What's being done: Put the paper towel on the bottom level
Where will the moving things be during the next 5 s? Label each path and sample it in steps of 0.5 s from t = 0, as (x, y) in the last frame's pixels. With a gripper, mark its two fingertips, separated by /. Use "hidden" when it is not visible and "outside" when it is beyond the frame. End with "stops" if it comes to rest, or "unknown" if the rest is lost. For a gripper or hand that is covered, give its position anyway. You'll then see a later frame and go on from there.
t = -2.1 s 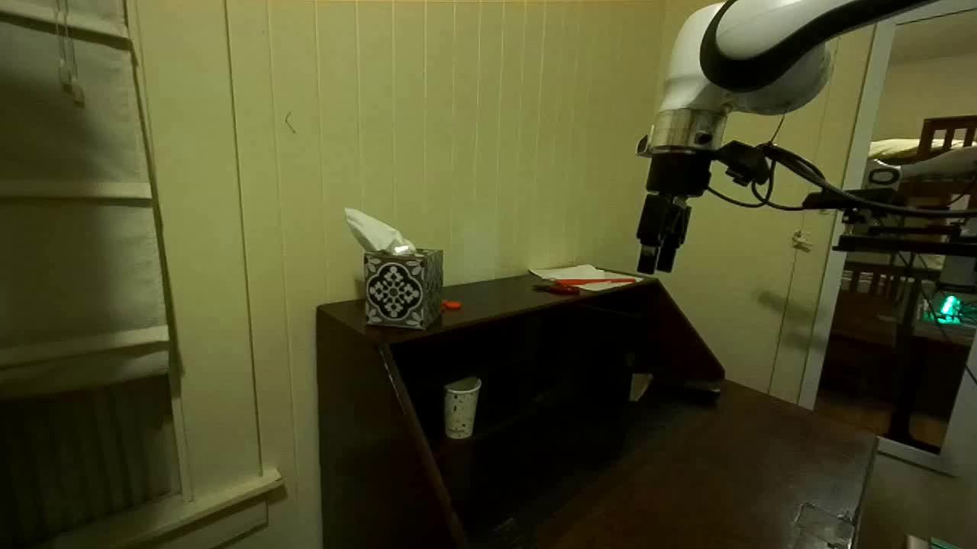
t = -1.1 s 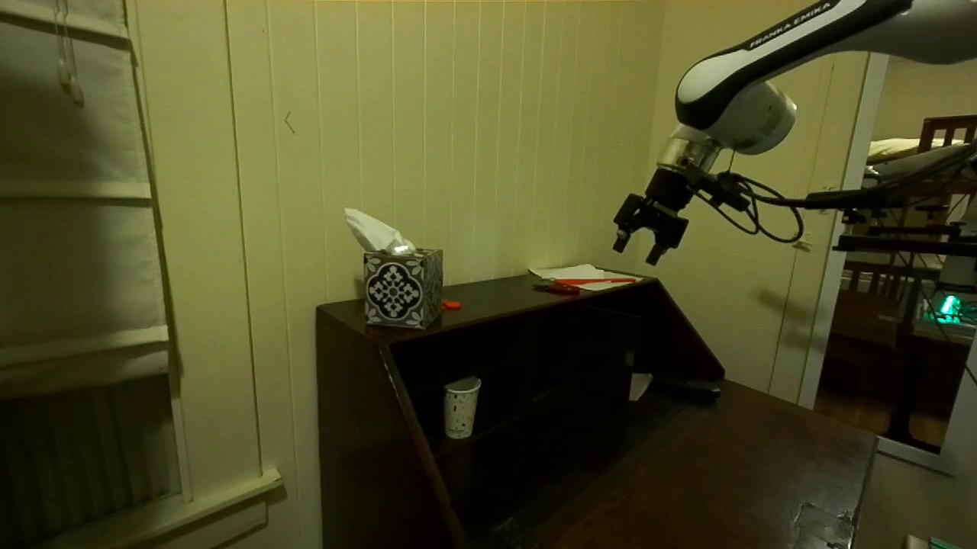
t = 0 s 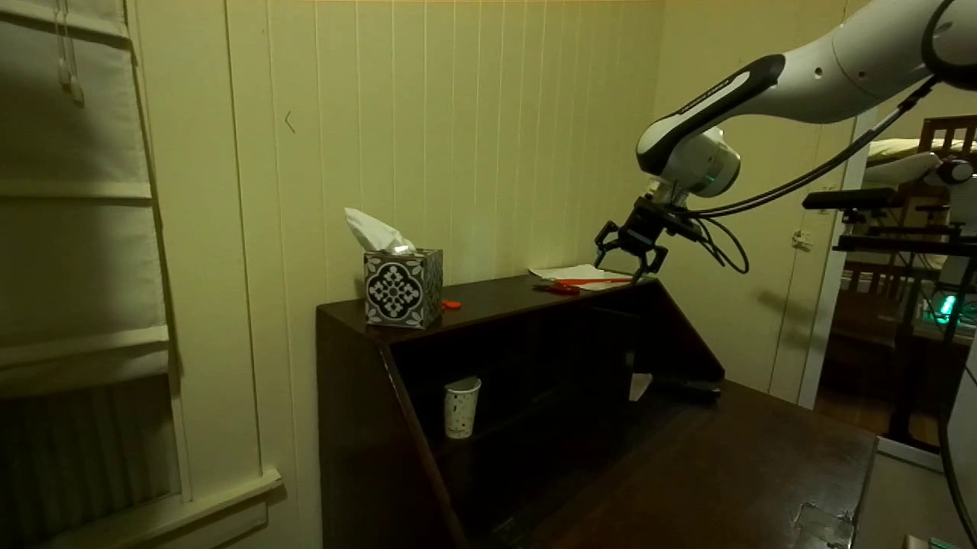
gripper: (631, 283)/(598, 267) (619, 286)/(591, 265) (615, 286)/(595, 269) (608, 293)/(596, 281) (604, 290)/(600, 286) (601, 288)/(599, 287) (616, 287)/(614, 286) (621, 284)/(613, 279) (631, 290)/(607, 279) (628, 298)/(601, 285) (633, 300)/(604, 288)

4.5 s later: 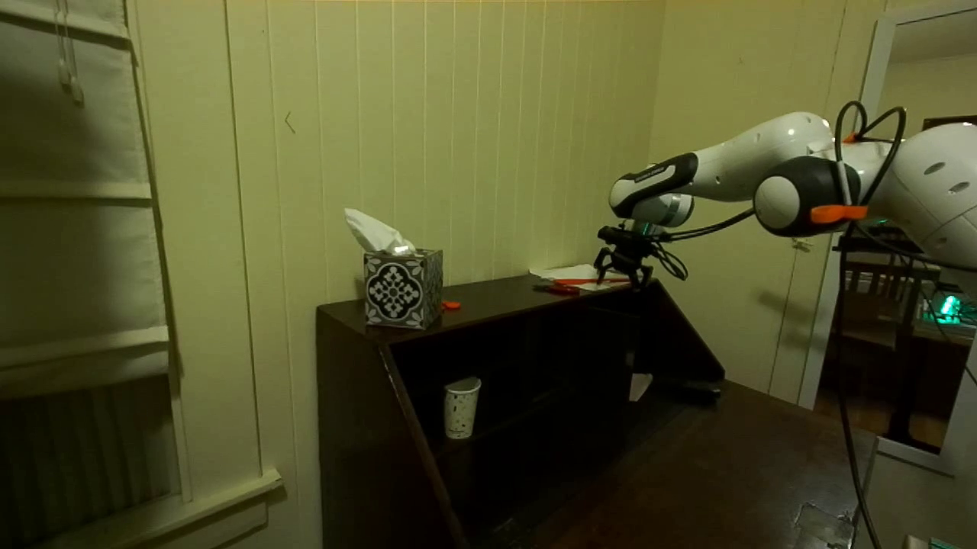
gripper: (629, 298)/(601, 284) (632, 300)/(603, 288) (638, 299)/(609, 288) (623, 291)/(596, 275) (634, 292)/(607, 274) (634, 302)/(607, 282) (613, 306)/(591, 283) (607, 297)/(590, 275) (609, 294)/(595, 275) (607, 285)/(596, 270) (602, 287)/(599, 283)

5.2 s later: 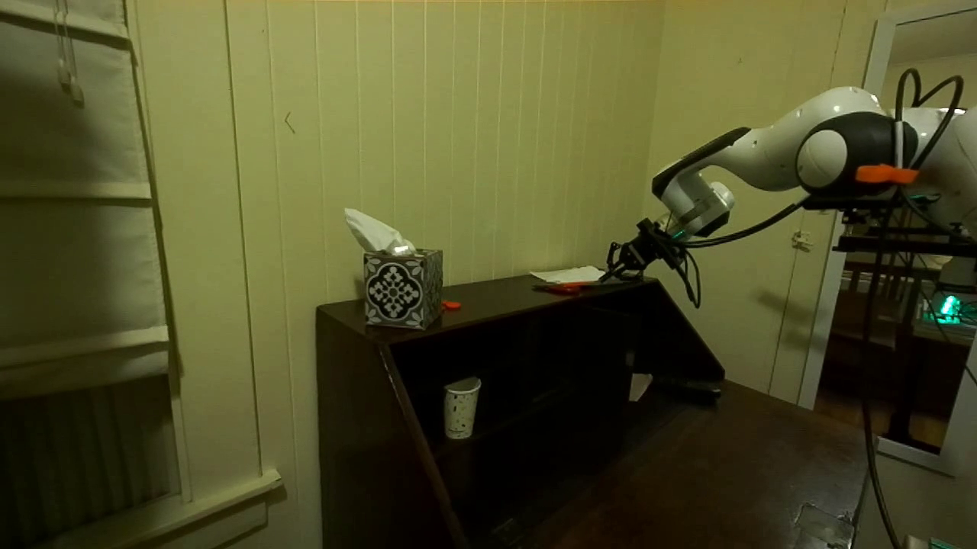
white paper towel: (588, 276) (614, 275) (614, 273) (601, 271) (591, 265) (589, 256) (593, 246) (596, 239) (606, 228) (619, 231) (645, 271)
gripper: (601, 282)/(601, 282) (603, 261)/(603, 261) (592, 251)/(592, 251) (579, 253)/(579, 252) (567, 236)/(566, 236) (570, 222)/(569, 221) (571, 200)/(571, 200) (570, 189)/(570, 189) (599, 181)/(599, 181) (667, 175)/(666, 174) (725, 212)/(725, 211)

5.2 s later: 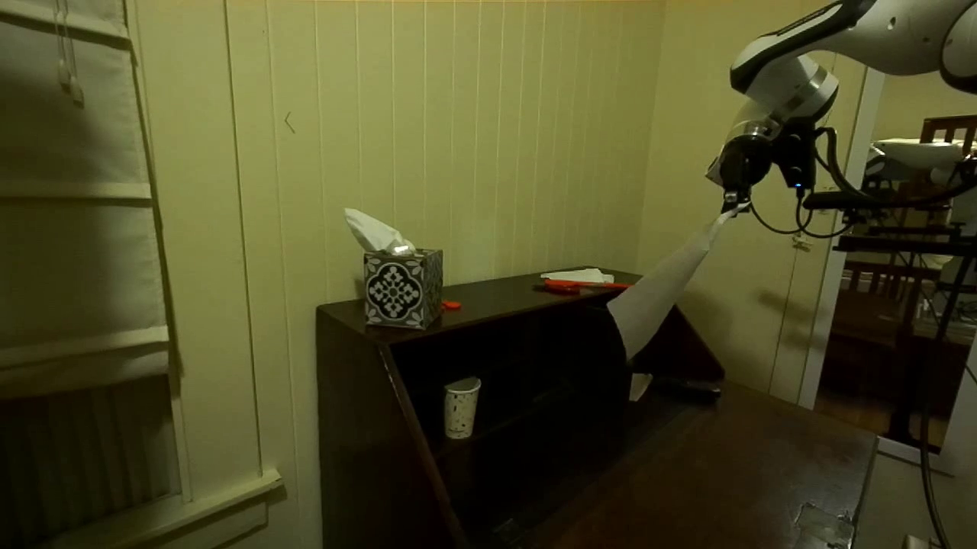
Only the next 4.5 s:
white paper towel: (658, 291) (654, 312) (643, 348) (621, 383) (628, 429) (625, 460) (611, 455) (587, 448) (580, 464) (580, 465)
gripper: (730, 217)/(730, 217) (724, 233)/(724, 233) (712, 285)/(712, 284) (689, 338)/(689, 338) (711, 377)/(712, 377) (705, 422)/(705, 422) (696, 423)/(696, 423) (668, 433)/(668, 433) (678, 430)/(683, 431) (675, 345)/(682, 349)

